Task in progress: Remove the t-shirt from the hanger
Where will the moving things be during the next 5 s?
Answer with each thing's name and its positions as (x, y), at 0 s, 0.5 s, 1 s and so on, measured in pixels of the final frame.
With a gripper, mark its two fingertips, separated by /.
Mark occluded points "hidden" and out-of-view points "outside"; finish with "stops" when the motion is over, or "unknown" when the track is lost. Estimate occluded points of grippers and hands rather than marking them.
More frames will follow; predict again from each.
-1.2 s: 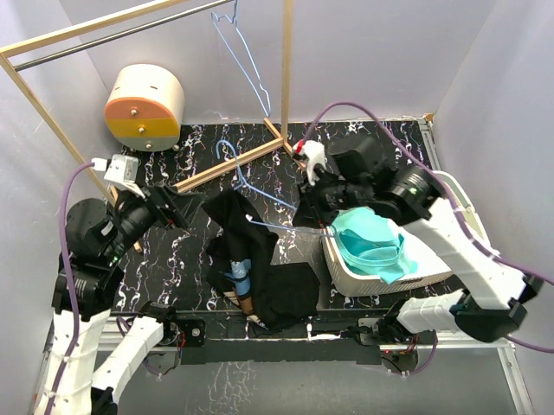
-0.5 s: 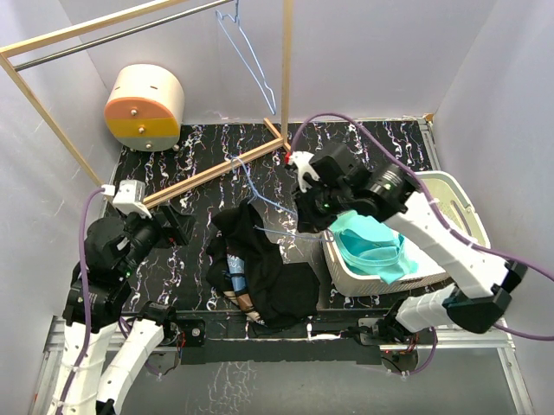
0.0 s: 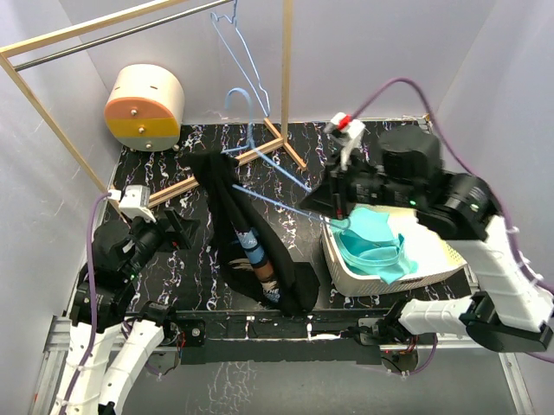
black printed t-shirt: (252, 240) (255, 253) (258, 257) (259, 259) (256, 257) (252, 259) (249, 264) stops
blue wire hanger: (264, 172) (267, 197) (272, 204) (267, 205) (267, 205) (282, 195) (266, 143) (233, 83) (220, 59) (213, 58) (219, 63)
robot's left gripper: (172, 219)/(199, 219) (176, 225)/(202, 224) (185, 222)/(210, 224) (214, 215)/(230, 218) (215, 206)/(216, 206) (182, 196)/(184, 195) (177, 214)/(204, 211) (171, 218)/(198, 216) stops
robot's right gripper: (295, 204)/(297, 202) (300, 234)/(301, 232) (308, 230)/(310, 228) (296, 230)/(297, 229) (295, 227)/(296, 226) (318, 231)/(319, 230) (311, 192)/(312, 191) (245, 119)/(247, 118) (234, 94)/(236, 94) (223, 91)/(225, 90) (219, 101)/(231, 97)

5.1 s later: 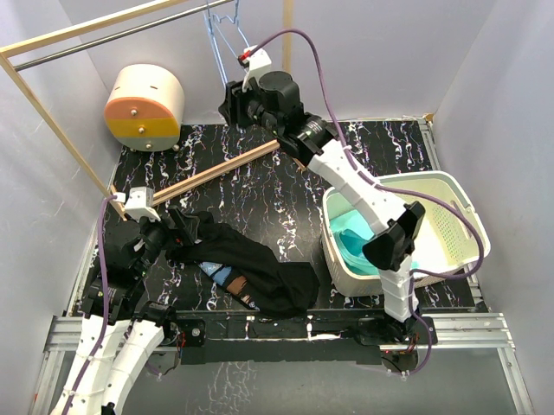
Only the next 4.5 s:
black printed t-shirt: (246, 266) (246, 266) (246, 266) (246, 266) (247, 262) (297, 191) (372, 158) (416, 200) (396, 233) (385, 243)
robot's right gripper: (220, 108)/(233, 103) (225, 220)/(239, 202) (242, 295)/(260, 269) (231, 280)/(250, 255) (241, 274)/(242, 271) (278, 192)/(281, 191) (398, 124)/(402, 125) (439, 176)/(443, 178) (385, 214)/(390, 215) (358, 223)/(382, 228)

